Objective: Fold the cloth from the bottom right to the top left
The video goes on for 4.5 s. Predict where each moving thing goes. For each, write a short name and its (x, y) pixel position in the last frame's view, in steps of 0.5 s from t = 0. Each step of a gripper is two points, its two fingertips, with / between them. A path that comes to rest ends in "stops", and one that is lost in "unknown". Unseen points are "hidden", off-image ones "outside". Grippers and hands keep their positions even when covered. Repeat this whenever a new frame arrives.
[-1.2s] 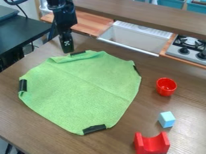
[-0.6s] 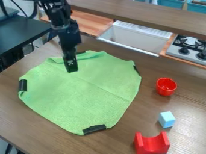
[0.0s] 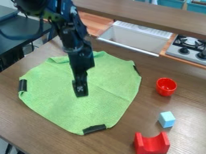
green cloth: (81, 89) (81, 89) (81, 89) (81, 90) (80, 93) (80, 94) (79, 88) (78, 78) (78, 66) (79, 65)
black robot gripper: (82, 96)/(80, 87) (84, 122)/(82, 113) (89, 131)/(86, 121) (92, 137)/(90, 127) (91, 135)/(89, 129) (89, 125)/(88, 122) (84, 87)/(83, 85) (81, 59)/(80, 57) (79, 37)/(79, 35) (77, 40)/(76, 37)

